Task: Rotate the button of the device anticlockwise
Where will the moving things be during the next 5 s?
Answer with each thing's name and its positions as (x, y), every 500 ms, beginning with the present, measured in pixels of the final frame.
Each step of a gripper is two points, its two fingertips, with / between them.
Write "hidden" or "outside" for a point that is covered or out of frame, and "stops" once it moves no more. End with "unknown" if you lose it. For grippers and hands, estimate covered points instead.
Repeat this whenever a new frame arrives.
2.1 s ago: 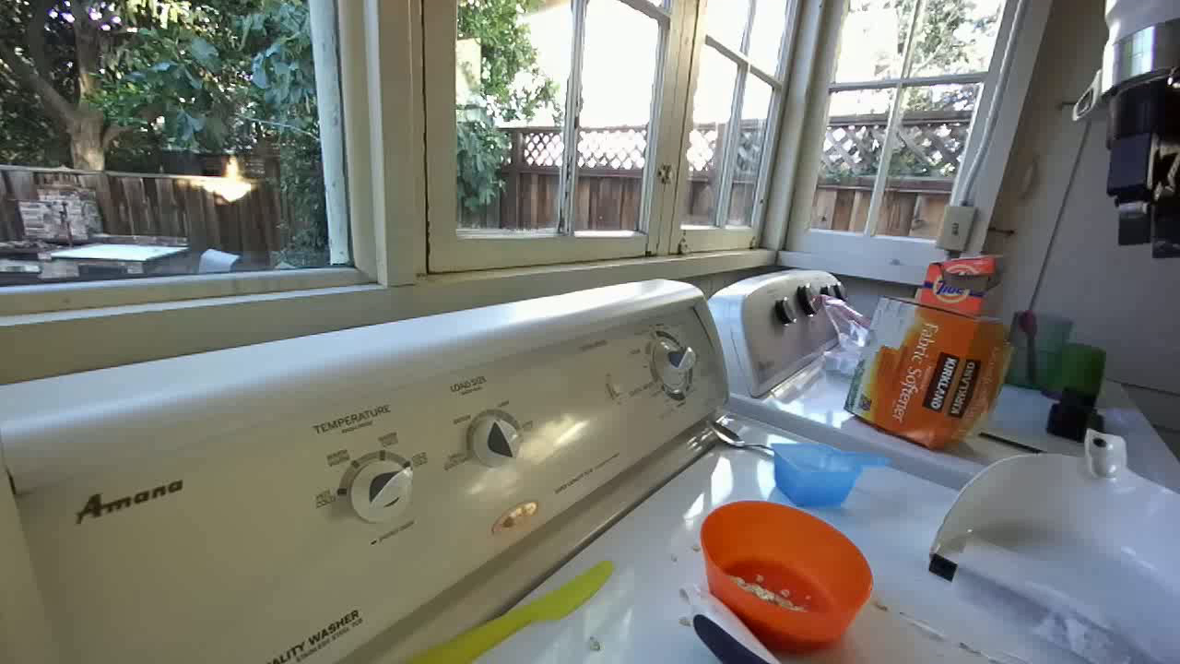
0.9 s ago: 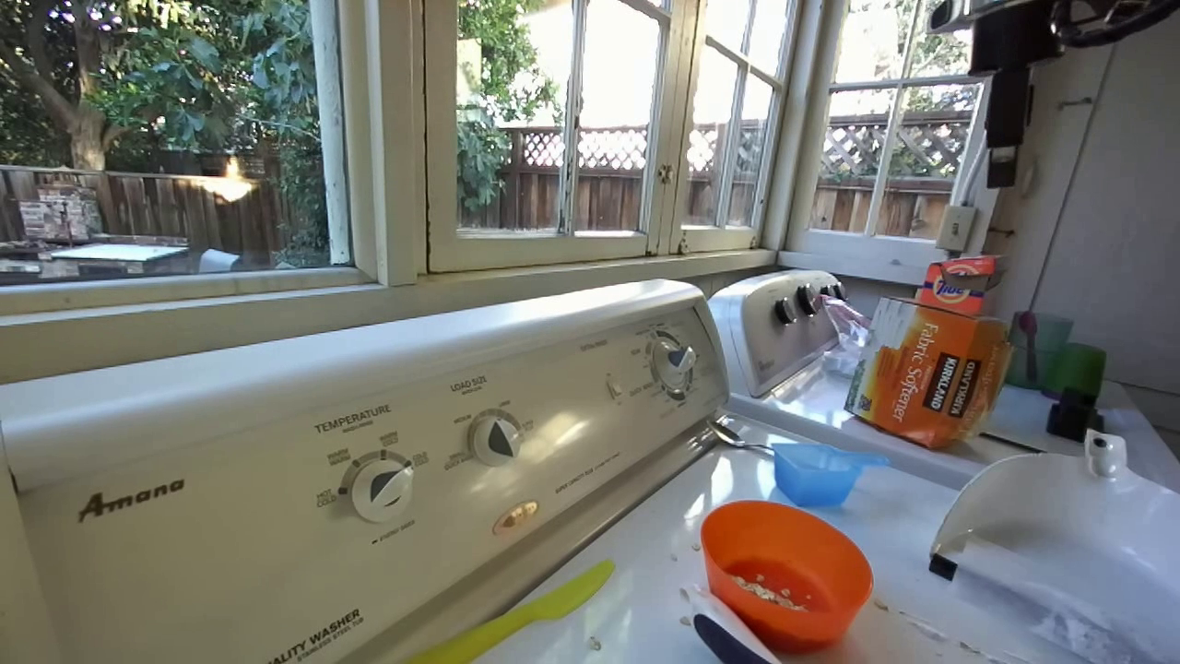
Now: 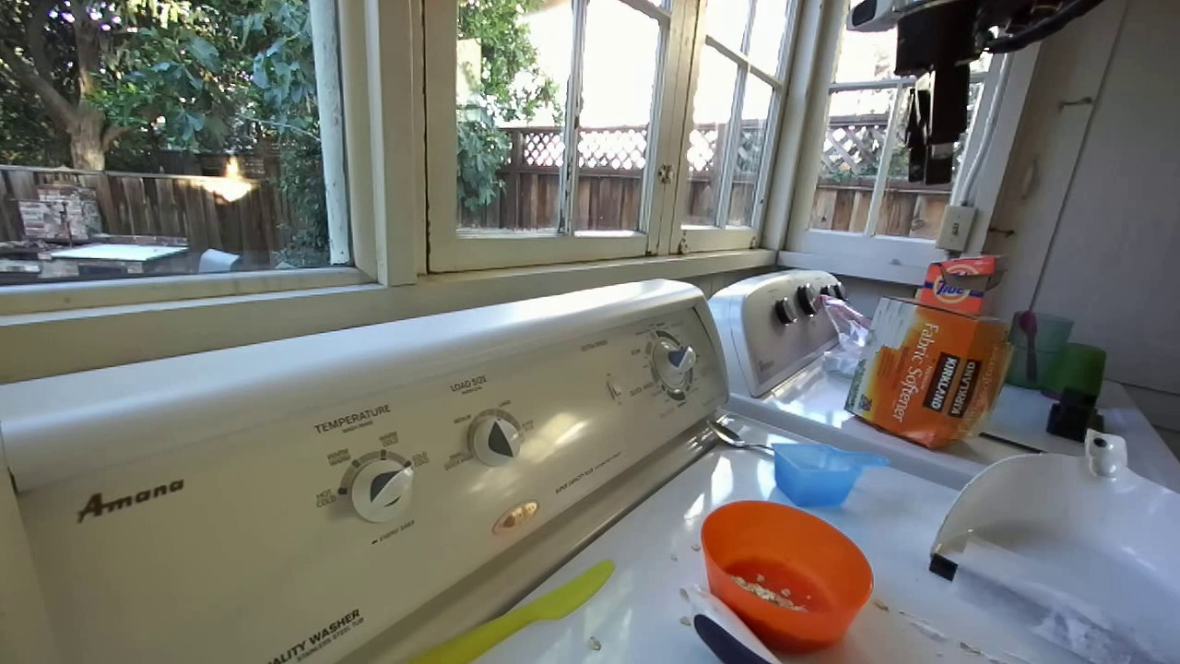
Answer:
gripper: (919, 184)/(937, 187) (919, 184)/(937, 187) (842, 208)/(858, 213) (748, 279)/(763, 291) (726, 298)/(747, 310) (677, 316)/(701, 334) (604, 357)/(622, 384) (562, 422)/(573, 461) (563, 414)/(573, 451) (555, 413)/(560, 450) (520, 445)/(517, 494)

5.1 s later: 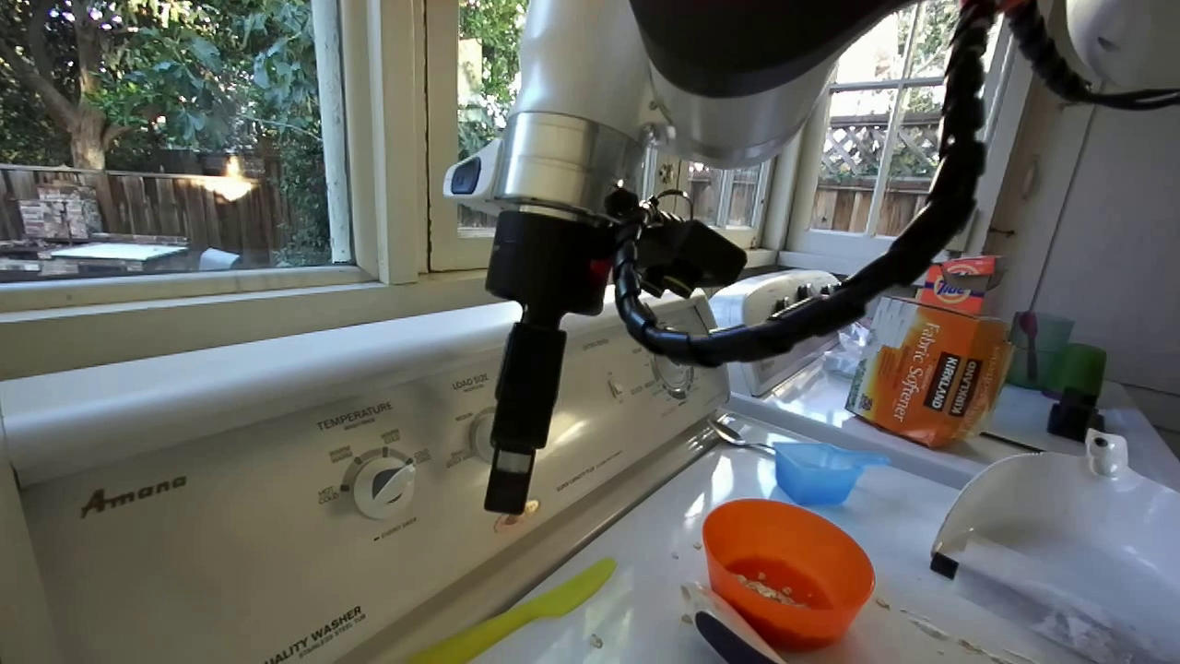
gripper: (513, 457)/(507, 509) (473, 475)/(457, 535) (443, 490)/(417, 551) (433, 496)/(404, 558) (433, 477)/(397, 527) (435, 479)/(390, 522) (441, 498)/(389, 542) (430, 503)/(375, 544) (428, 498)/(366, 542) (425, 502)/(388, 529) (424, 502)/(393, 527)

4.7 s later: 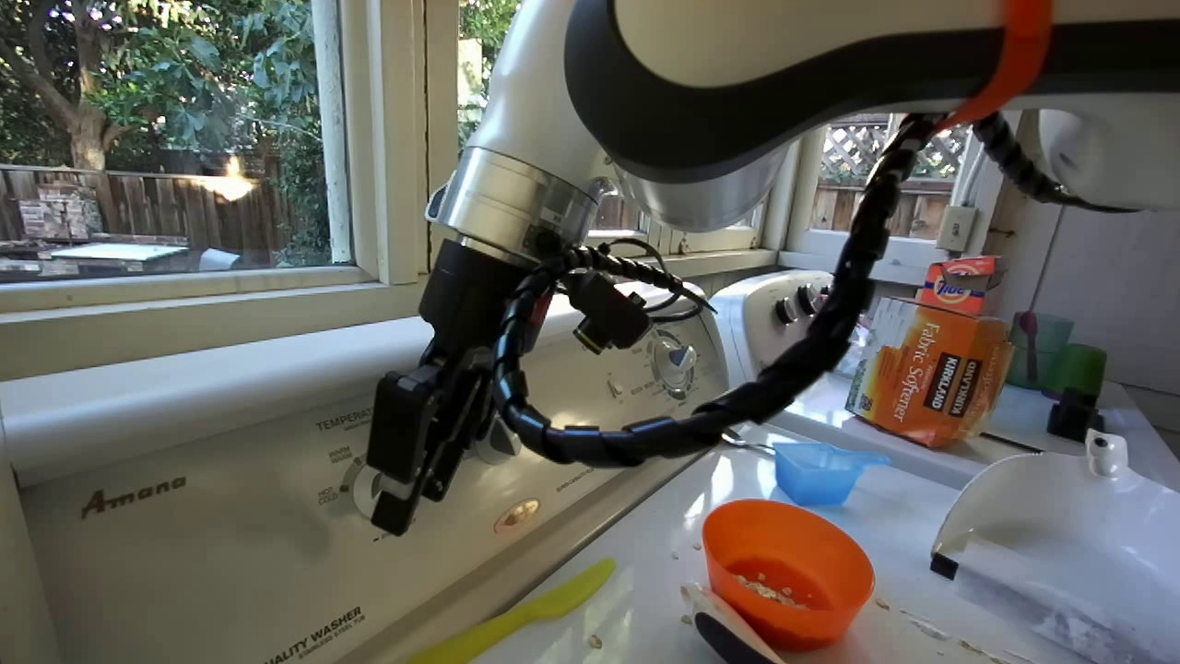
gripper: (424, 502)/(390, 528) (416, 508)/(393, 526) (416, 502)/(353, 555) (416, 498)/(330, 564) (415, 499)/(331, 560) (415, 496)/(324, 566) (414, 493)/(308, 565) (414, 491)/(305, 563) (414, 493)/(359, 532) (413, 493)/(379, 520) (415, 491)/(384, 519)

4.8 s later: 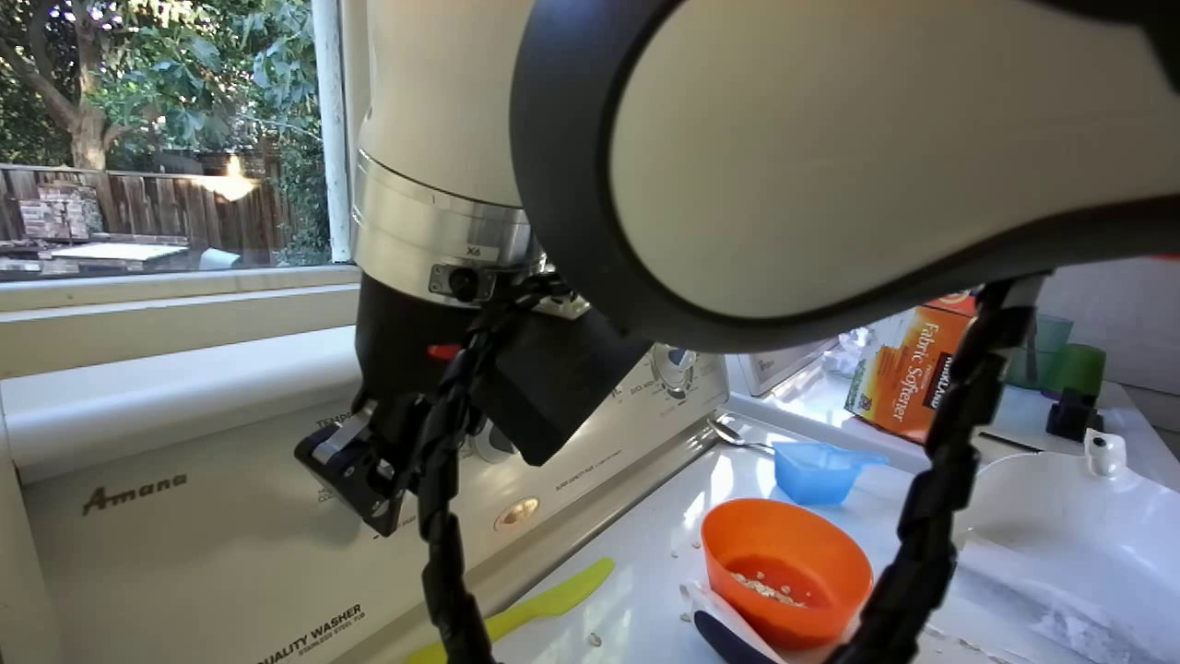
gripper: (414, 492)/(382, 519) (416, 490)/(389, 520) (418, 486)/(398, 519) (442, 474)/(440, 481) (452, 405)/(438, 450) (430, 386)/(381, 453) (431, 391)/(377, 457) (437, 404)/(344, 462) (448, 433)/(337, 487) (435, 452)/(318, 495) (429, 462)/(308, 507)

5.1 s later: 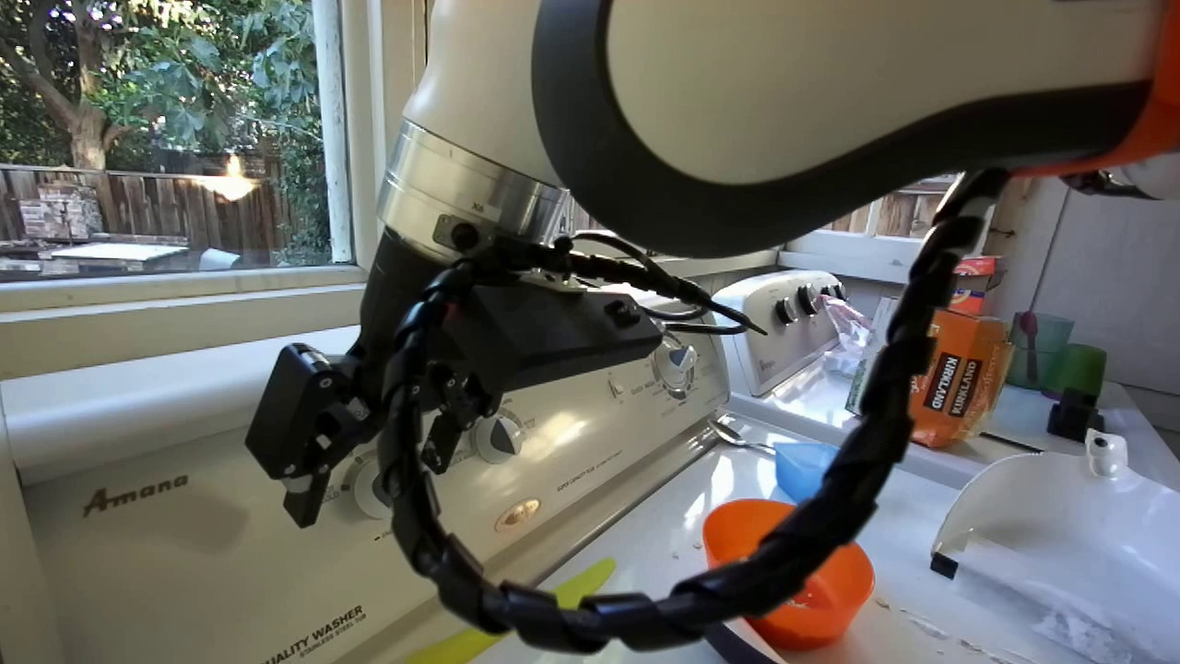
gripper: (428, 465)/(306, 511) (423, 478)/(333, 516) (404, 493)/(364, 511) (401, 499)/(377, 511) (405, 497)/(387, 511) (407, 490)/(393, 508) (411, 483)/(401, 503) (411, 478)/(407, 499) (438, 449)/(435, 493) (495, 346)/(489, 435) (497, 317)/(448, 399)

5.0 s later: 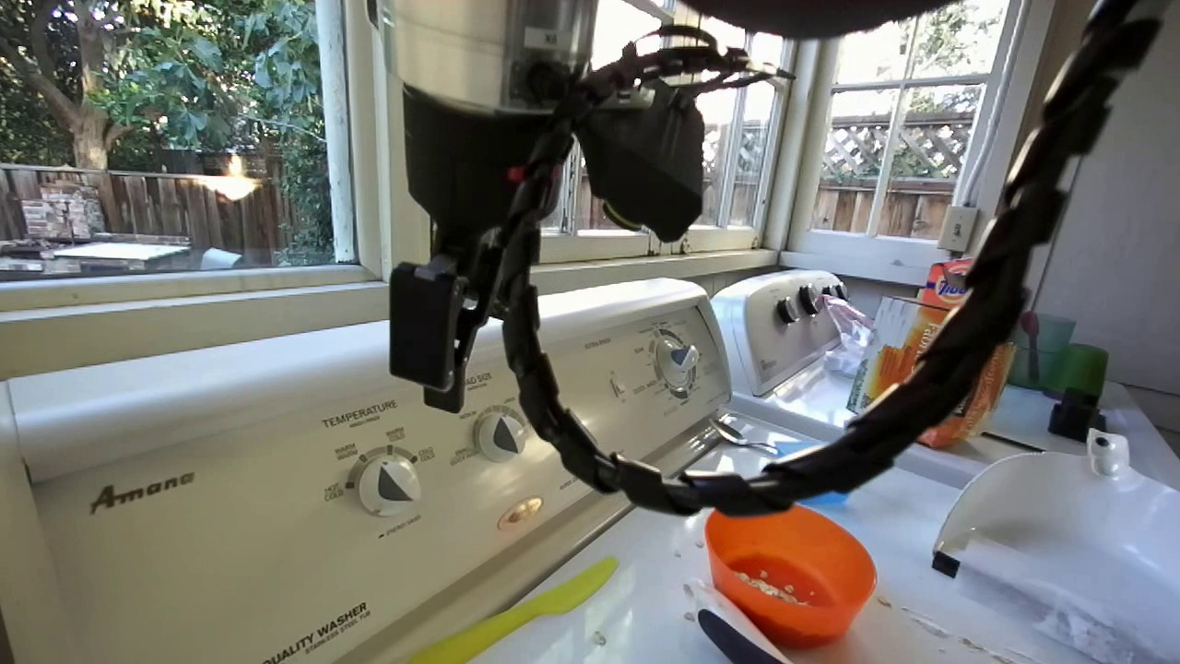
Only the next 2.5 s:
gripper: (497, 317)/(448, 399) (513, 305)/(423, 358) (531, 309)/(438, 359) (540, 313)/(448, 363) (570, 284)/(493, 335) (565, 259)/(514, 303)

